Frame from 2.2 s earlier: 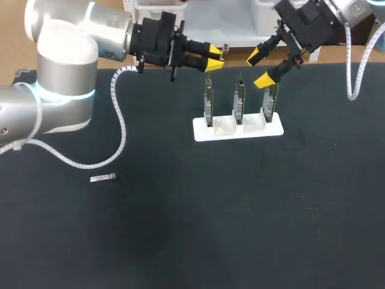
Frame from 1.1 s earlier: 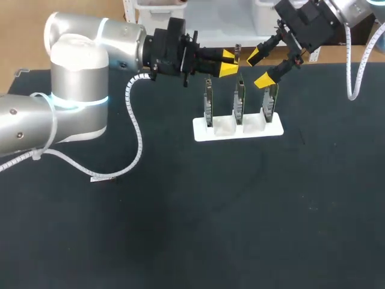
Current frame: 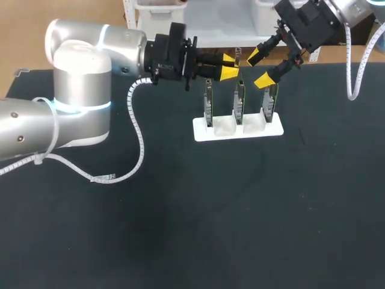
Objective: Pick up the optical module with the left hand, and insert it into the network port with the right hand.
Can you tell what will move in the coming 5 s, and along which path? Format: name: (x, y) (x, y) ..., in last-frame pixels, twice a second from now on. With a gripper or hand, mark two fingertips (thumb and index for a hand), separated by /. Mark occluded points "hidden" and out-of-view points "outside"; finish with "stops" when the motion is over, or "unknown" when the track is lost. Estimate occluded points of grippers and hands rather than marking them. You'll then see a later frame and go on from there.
silver optical module: (237, 60) (233, 64) (233, 62) (235, 61) (237, 60) (239, 59) (243, 57) (244, 58) stops
robot's left gripper: (238, 66)/(237, 70) (234, 72)/(234, 75) (232, 71)/(232, 75) (234, 67)/(235, 71) (236, 67)/(236, 70) (238, 67)/(238, 70) (242, 65)/(243, 68) stops

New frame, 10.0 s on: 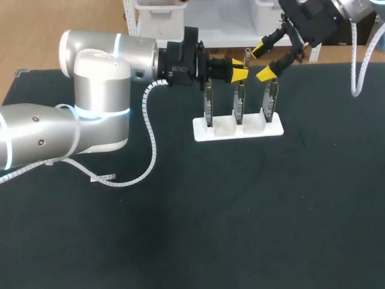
robot's left gripper: (246, 69)/(246, 72) (246, 69)/(246, 72) (246, 69)/(246, 72) (246, 69)/(246, 72) (246, 69)/(246, 72) (246, 69)/(247, 73) (245, 60)/(248, 81) (244, 54)/(246, 77) (239, 55)/(242, 77) (235, 55)/(239, 77) (232, 57)/(237, 78)
robot's right gripper: (259, 77)/(254, 56) (258, 71)/(251, 50) (252, 67)/(244, 46) (248, 68)/(240, 46) (246, 63)/(241, 50) (244, 58)/(243, 55) stops

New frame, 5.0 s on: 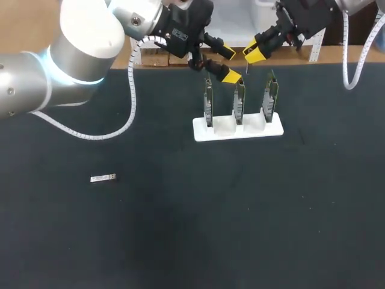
silver optical module: (248, 61) (248, 61) (248, 61) (246, 64) (243, 68) (241, 70) stops
robot's right gripper: (247, 58)/(246, 55) (247, 58)/(246, 55) (247, 58)/(246, 55) (246, 62)/(244, 58) (242, 67)/(241, 64) stops

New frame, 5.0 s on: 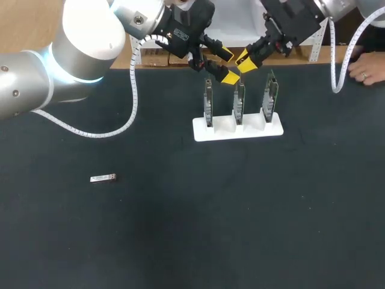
silver optical module: (241, 71) (241, 71) (241, 73) (242, 74) (241, 75) (241, 76) (241, 76) (241, 76) (241, 76) (241, 77) (241, 81)
human hand: (359, 59)/(348, 69) (322, 53)/(337, 60) outside outside outside outside outside outside outside outside outside
robot's right gripper: (240, 69)/(239, 65) (239, 68)/(238, 65) (239, 69)/(238, 66) (240, 71)/(239, 68) (241, 74)/(239, 68) (246, 75)/(241, 56) (255, 71)/(251, 52) (252, 61)/(251, 57) (241, 59)/(241, 59) (239, 61)/(239, 61) (240, 66)/(240, 66)

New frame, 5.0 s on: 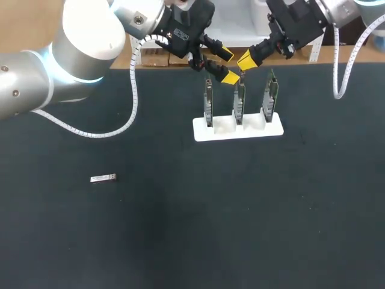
silver optical module: (241, 81) (241, 83) (240, 86) stops
robot's right gripper: (240, 65)/(240, 65) (239, 70)/(239, 70) (239, 73)/(239, 73) (240, 76)/(239, 75) (239, 77)/(239, 77) (241, 59)/(241, 58) (282, 54)/(282, 54) (288, 60)/(288, 60) (288, 64)/(288, 64) (287, 62)/(286, 61) (290, 68)/(283, 56)

